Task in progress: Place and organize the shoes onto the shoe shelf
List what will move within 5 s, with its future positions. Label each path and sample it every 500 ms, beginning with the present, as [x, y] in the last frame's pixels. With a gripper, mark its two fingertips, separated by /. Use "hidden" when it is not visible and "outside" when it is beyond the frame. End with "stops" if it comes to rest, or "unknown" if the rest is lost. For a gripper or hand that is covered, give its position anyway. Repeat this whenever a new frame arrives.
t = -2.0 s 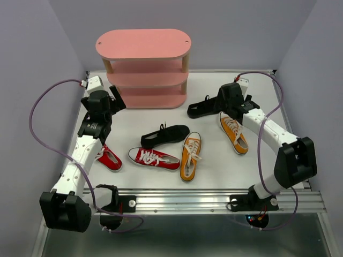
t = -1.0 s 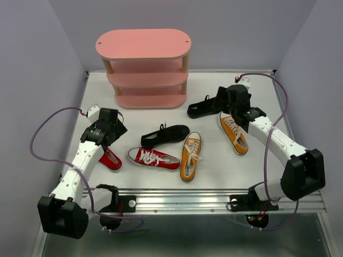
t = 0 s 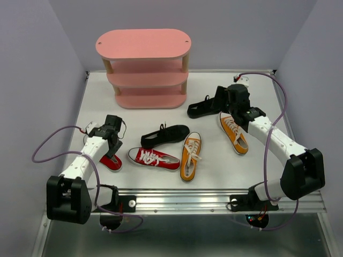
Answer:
red sneaker: [103, 154] [103, 153] [97, 129] [94, 113] [108, 104] [121, 88] [128, 78] [128, 73] [130, 70] hidden hidden
robot's left gripper: [110, 155]/[115, 149] [112, 152]/[112, 152] [105, 128]/[105, 128] [102, 113]/[102, 113] [121, 103]/[121, 103] [130, 89]/[130, 89] [133, 82]/[133, 82] [132, 77]/[132, 77] [133, 79]/[133, 79] [127, 78]/[140, 80] [125, 80]/[137, 81]

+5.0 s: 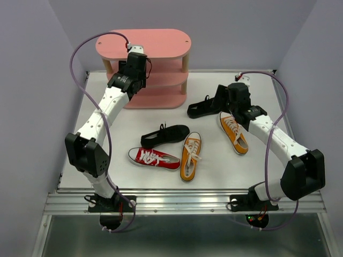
robot's left gripper: [125, 80]/[137, 81] [120, 85]/[136, 85] [118, 91]/[133, 89] [126, 87]/[129, 86] [128, 85]/[128, 85] [128, 79]/[128, 79] [127, 79]/[127, 79] [119, 80]/[134, 78] [126, 100]/[143, 101] [145, 127]/[161, 132] [152, 135]/[165, 140]

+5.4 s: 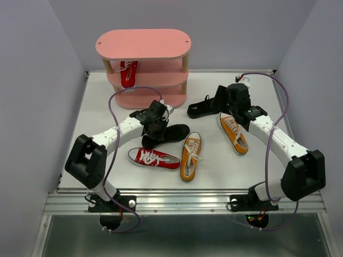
black shoe: [166, 136] [163, 130] [168, 130] [169, 131] [169, 131] [169, 131] [167, 117] [164, 105] [162, 98] [158, 64] [137, 42]
robot's left gripper: [161, 138]/[161, 138] [165, 127]/[165, 127] [166, 128]/[180, 129] [162, 129]/[180, 131] [158, 139]/[173, 141] [166, 141]/[166, 141] [163, 127]/[163, 127] [157, 119]/[157, 119] [153, 113]/[153, 113] [149, 80]/[149, 80] [133, 55]/[133, 55]

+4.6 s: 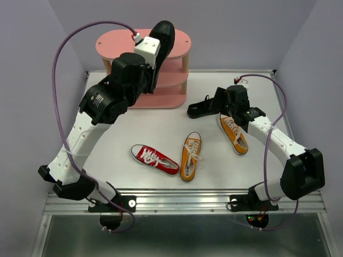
black shoe: [158, 56] [132, 39] [121, 29] [128, 31] [128, 35] stops
robot's left gripper: [149, 75]/[149, 75] [131, 56]/[131, 56] [120, 48]/[120, 48] [125, 46]/[125, 46] [123, 44]/[124, 44] [112, 36]/[132, 37] [100, 33]/[128, 34] [183, 87]/[200, 99] [196, 101]/[207, 114] [193, 98]/[204, 111] [193, 103]/[202, 115]
robot's right gripper: [211, 104]/[228, 109] [212, 102]/[229, 108] [212, 102]/[229, 107] [212, 102]/[229, 108] [212, 102]/[229, 108] [212, 103]/[229, 108] [213, 103]/[229, 108] [246, 103]/[260, 114] [246, 107]/[260, 119] stops

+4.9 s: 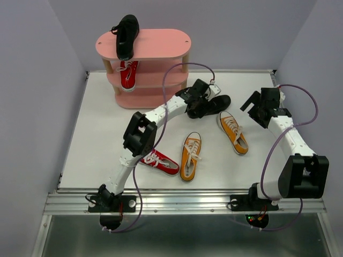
black shoe: [209, 107] [208, 105] [204, 105] [203, 95] [200, 71] [177, 40] [163, 35] [155, 36] [155, 40] stops
robot's left gripper: [193, 102]/[203, 114] [199, 111]/[199, 111] [201, 113]/[201, 113] [201, 98]/[201, 98] [199, 82]/[199, 82] [180, 54]/[180, 54] [162, 45]/[162, 45] [161, 45]/[161, 45] [155, 35]/[167, 38] [167, 39]/[187, 46] [156, 105]/[172, 109]
robot's right gripper: [244, 109]/[258, 120] [244, 108]/[258, 120] [243, 108]/[257, 120] [242, 109]/[256, 121] [242, 109]/[256, 120] [241, 110]/[255, 121] [241, 110]/[254, 121] [241, 110]/[254, 121] [241, 109]/[255, 120] [238, 111]/[254, 120] [206, 124]/[224, 126]

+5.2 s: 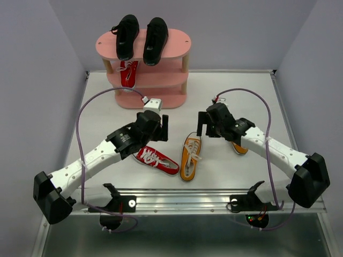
red sneaker: [155, 159] [155, 159] [155, 159] [154, 155] [153, 133] [165, 96] [160, 83] [162, 74] [159, 72] stops
robot's left gripper: [152, 128]/[167, 130] [143, 145]/[158, 142] [120, 138]/[133, 130] [115, 136]/[128, 128] [98, 125]/[112, 116] [94, 121]/[107, 113] [94, 119]/[108, 111] stops
robot's right gripper: [198, 130]/[216, 131] [186, 145]/[203, 142] [169, 162]/[183, 152] [172, 162]/[172, 162] [170, 137]/[170, 137] [179, 106]/[179, 106] [174, 92]/[174, 92] [174, 84]/[174, 84] [170, 81]/[170, 81] [161, 70]/[166, 72] [156, 72]/[166, 76]

